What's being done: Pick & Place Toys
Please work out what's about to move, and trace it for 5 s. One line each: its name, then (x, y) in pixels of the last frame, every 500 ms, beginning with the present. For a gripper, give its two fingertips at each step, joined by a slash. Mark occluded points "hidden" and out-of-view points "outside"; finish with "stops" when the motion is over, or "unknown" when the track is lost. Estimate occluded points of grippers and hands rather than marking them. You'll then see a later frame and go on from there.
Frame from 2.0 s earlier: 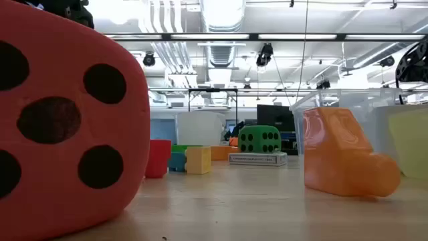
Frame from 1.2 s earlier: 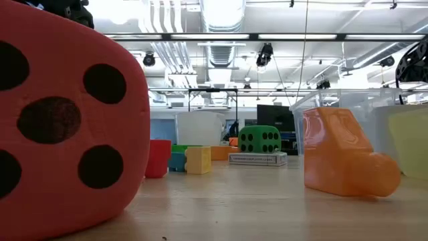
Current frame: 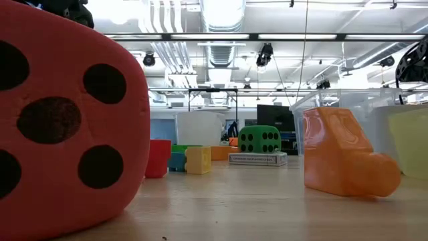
robot's left gripper: (116, 65)/(115, 59) (119, 59)/(119, 52) (122, 54)/(123, 46) (122, 53)/(123, 46) (122, 53)/(123, 46) (122, 54)/(123, 46) (119, 62)/(119, 55) stops
robot's right gripper: outside outside outside outside/(327, 5) outside/(285, 13) (248, 57)/(255, 67) (242, 123)/(251, 125) (260, 155)/(266, 150) (260, 149)/(266, 149) (258, 146)/(264, 147) (259, 152)/(265, 152)

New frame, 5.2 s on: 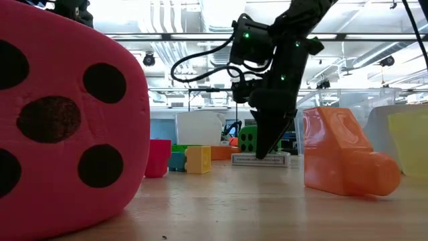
white playing card box: (261, 159) (261, 159) (262, 154) (277, 113) (352, 80) hidden hidden hidden hidden hidden hidden
robot's right gripper: (261, 158)/(266, 156) (268, 167)/(271, 163) (269, 163)/(272, 159) (281, 114)/(289, 118) (346, 83)/(367, 88) (375, 114)/(408, 113) (377, 132)/(414, 132) (369, 139)/(405, 140) (374, 150)/(411, 150) (377, 162)/(415, 159) (373, 160)/(415, 156)

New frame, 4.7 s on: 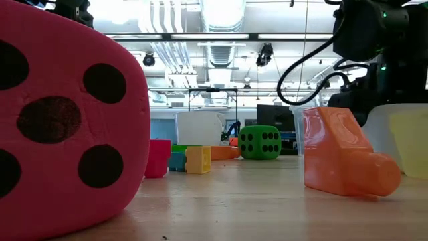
robot's left gripper: (118, 64)/(119, 57) (118, 64)/(119, 57) (118, 64)/(119, 57) (118, 64)/(119, 57) (118, 64)/(120, 57) (118, 64)/(120, 57) (118, 64)/(120, 57) (118, 64)/(120, 57) (120, 59)/(121, 52) (122, 54)/(123, 47) (123, 52)/(124, 45)
robot's right gripper: (373, 161)/(416, 157) (371, 155)/(411, 151) (347, 91)/(353, 96) (349, 112)/(319, 113) (357, 151)/(327, 144) (351, 158)/(322, 150) (354, 165)/(325, 156) (344, 162)/(333, 159) (328, 106)/(321, 106) outside/(419, 19) outside

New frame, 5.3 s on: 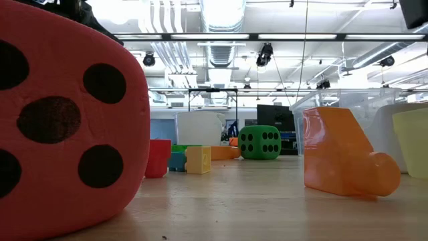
robot's left gripper: (123, 52)/(124, 44) (123, 52)/(124, 44) (123, 52)/(124, 44) (123, 52)/(124, 44) (123, 52)/(124, 44) (123, 52)/(124, 44) (131, 43)/(129, 34) (129, 35)/(125, 25) (127, 23)/(123, 12) stops
robot's right gripper: outside outside outside outside outside outside (382, 43)/(402, 65) (345, 59)/(370, 77) (320, 88)/(351, 99) (313, 116)/(346, 119) (317, 134)/(351, 132)

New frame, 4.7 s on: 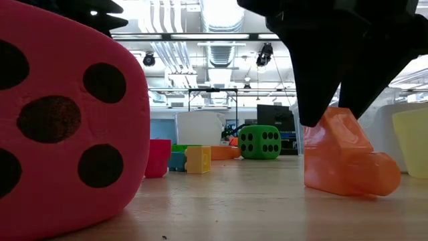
orange toy block with peg: (346, 153) (356, 153) (367, 142) (402, 60) hidden hidden hidden hidden hidden hidden hidden
robot's left gripper: (127, 23)/(123, 12) (127, 23)/(123, 11) (127, 24)/(123, 12) (126, 27)/(123, 15) (126, 13)/(121, 1) (124, 6)/outside (124, 6)/outside (124, 6)/outside (124, 6)/outside (124, 6)/outside outside
robot's right gripper: (312, 125)/(346, 125) (324, 141)/(351, 139) (332, 139)/(347, 138) (357, 57)/(368, 63) outside outside outside outside outside outside outside

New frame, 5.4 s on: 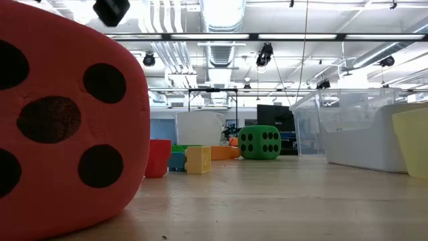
robot's left gripper: outside outside (78, 24)/outside (74, 19)/outside (73, 15)/outside (73, 15)/outside (77, 17)/outside (91, 31)/outside (100, 33)/(88, 3) (98, 41)/(87, 13) (97, 45)/(85, 17)
robot's right gripper: outside (421, 5)/(427, 30) outside outside outside outside outside/(241, 6) outside/(200, 53) outside/(162, 77) (16, 13)/(140, 104) outside/(131, 138)

